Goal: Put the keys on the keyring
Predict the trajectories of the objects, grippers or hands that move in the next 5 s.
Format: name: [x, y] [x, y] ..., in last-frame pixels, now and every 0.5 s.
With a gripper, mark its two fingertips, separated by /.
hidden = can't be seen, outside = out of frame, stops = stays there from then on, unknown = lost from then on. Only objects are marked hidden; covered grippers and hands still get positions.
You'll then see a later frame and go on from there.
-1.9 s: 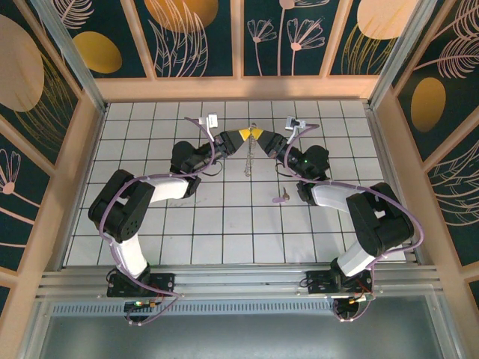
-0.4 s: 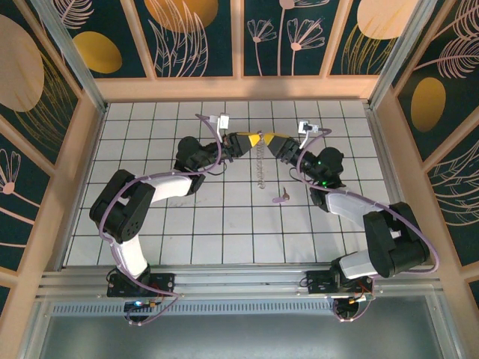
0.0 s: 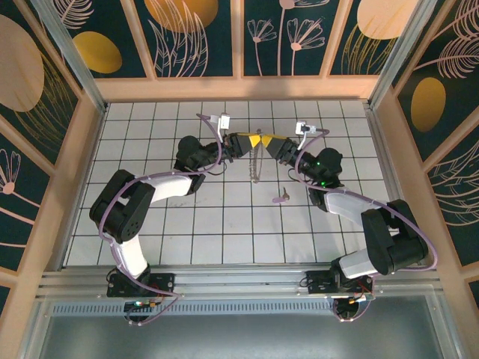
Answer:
large metal keyring with small rings: [256, 158] [265, 162] [263, 159] [261, 157] [260, 156] [259, 154] [257, 154] [256, 153] [255, 152] stops
robot's left gripper: [259, 138]/[259, 138] [259, 138]/[259, 138] [259, 137]/[259, 137] [259, 137]/[259, 137] [254, 134]/[256, 137] [247, 130]/[249, 131] [250, 132]/[251, 133] stops
robot's right gripper: [264, 137]/[266, 136] [272, 138]/[275, 137] [265, 135]/[267, 134] [263, 137]/[263, 137] [264, 136]/[264, 136] [267, 131]/[267, 131] [265, 130]/[265, 130] [259, 129]/[259, 129] stops

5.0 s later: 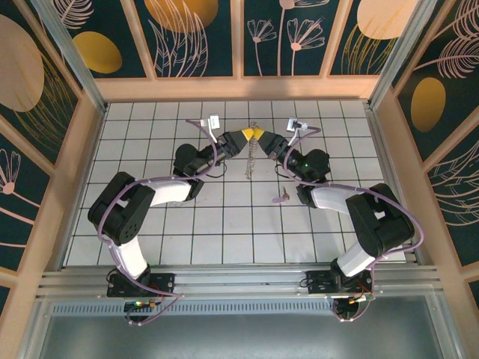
large metal keyring with small rings: [251, 152] [251, 152] [249, 153] [264, 157] [269, 159] [266, 162] [269, 163] [268, 162] [267, 158] [266, 156] [265, 153]
robot's left gripper: [251, 130]/[252, 131] [251, 130]/[252, 130] [252, 131]/[252, 131] [261, 133]/[261, 134] [268, 137]/[268, 137] [268, 140]/[269, 140] [269, 140]/[269, 140] [268, 139]/[268, 139] [267, 136]/[267, 136] [261, 127]/[265, 131] [255, 120]/[259, 123]
robot's right gripper: [256, 130]/[256, 130] [255, 130]/[255, 130] [255, 130]/[256, 130] [278, 134]/[281, 133] [274, 144]/[277, 142] [273, 144]/[275, 143] [273, 140]/[274, 140] [273, 140]/[274, 139] [272, 136]/[272, 136] [277, 130]/[277, 130] [279, 125]/[279, 125]

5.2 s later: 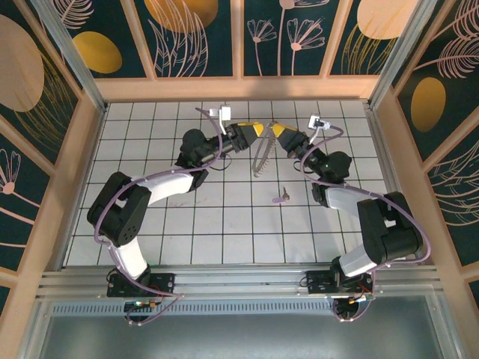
robot's left gripper: [259, 125]/[262, 126] [260, 123]/[262, 125] [262, 123]/[263, 125] [262, 124]/[263, 126] [257, 121]/[260, 123] [260, 123]/[263, 125] [261, 125]/[263, 126] [263, 127]/[264, 127] stops
robot's right gripper: [276, 125]/[276, 125] [272, 125]/[272, 125] [271, 125]/[271, 125] [269, 125]/[269, 125] [269, 125]/[269, 125] [269, 125]/[269, 125] [269, 125]/[269, 125] [269, 125]/[269, 125] [285, 119]/[287, 117] [278, 134]/[287, 125] [279, 139]/[282, 133]

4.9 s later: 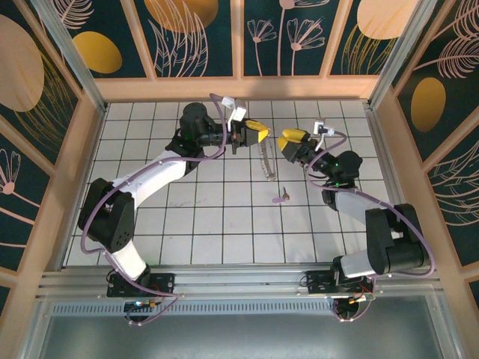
large metal keyring with small rings: [267, 156] [266, 155] [264, 154] [262, 154] [265, 147] [264, 145] [262, 145] [262, 144] [263, 144] [268, 146] [275, 150]
robot's left gripper: [267, 130]/[267, 130] [267, 133]/[267, 133] [267, 132]/[267, 132] [265, 130]/[265, 130] [253, 116]/[256, 120] [257, 114]/[258, 117] [260, 119]/[261, 121] [262, 120]/[263, 123] [263, 119]/[264, 120] [267, 122]/[267, 122] [276, 125]/[276, 126]
robot's right gripper: [280, 138]/[284, 131] [274, 137]/[275, 131] [269, 134]/[270, 130] [268, 131]/[268, 131] [271, 126]/[271, 125] [269, 123]/[269, 123] [270, 120]/[271, 120] [269, 121]/[269, 120] [268, 121]/[268, 121] [283, 119]/[284, 115] [290, 125]/[292, 120]

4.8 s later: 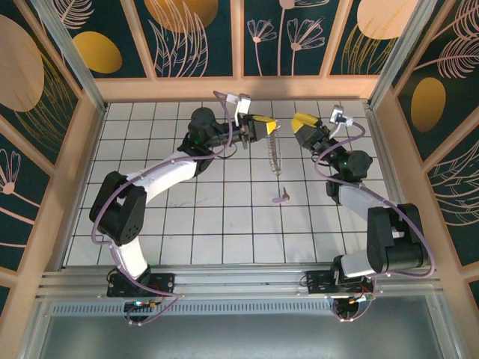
robot's left gripper: [275, 123]/[275, 123] [277, 128]/[277, 128] [277, 130]/[277, 130] [276, 129]/[276, 130] [269, 122]/[272, 128] [261, 112]/[263, 115] [267, 117]/[268, 119] [269, 119]/[270, 121] [271, 121]/[271, 122] [273, 124]/[273, 124] [281, 126]/[281, 126]
robot's right gripper: [294, 119]/[297, 114] [285, 130]/[287, 125] [279, 132]/[279, 130] [279, 130]/[279, 130] [282, 126]/[282, 126] [282, 122]/[282, 122] [279, 122]/[279, 122] [277, 122]/[277, 122] [275, 123]/[275, 123] [283, 123]/[284, 119] [293, 129]/[296, 124]

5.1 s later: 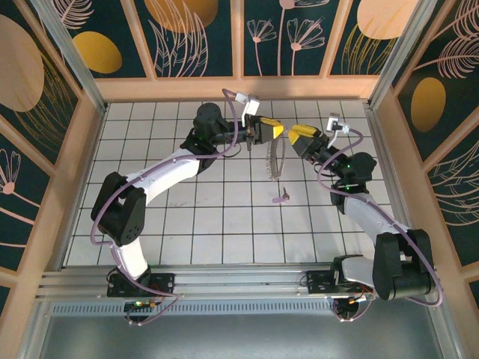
large metal keyring with small rings: [276, 154] [276, 158] [278, 158] [278, 152] [269, 147] [267, 144] [268, 139] [270, 139] [268, 142] [263, 147] [267, 147]
robot's left gripper: [282, 127]/[282, 127] [284, 135]/[284, 135] [283, 135]/[283, 136] [277, 123]/[281, 131] [266, 114]/[272, 119] [271, 116]/[274, 119] [271, 117]/[272, 118] [271, 118]/[273, 119] [270, 118]/[272, 120] [268, 117]/[271, 121] [254, 109]/[257, 114]
robot's right gripper: [291, 131]/[294, 127] [287, 137]/[289, 133] [286, 136]/[286, 136] [288, 130]/[288, 130] [287, 123]/[287, 123] [282, 118]/[282, 118] [279, 116]/[279, 116] [277, 116]/[277, 116] [275, 117]/[275, 117] [272, 118]/[272, 118] [269, 120]/[269, 120]

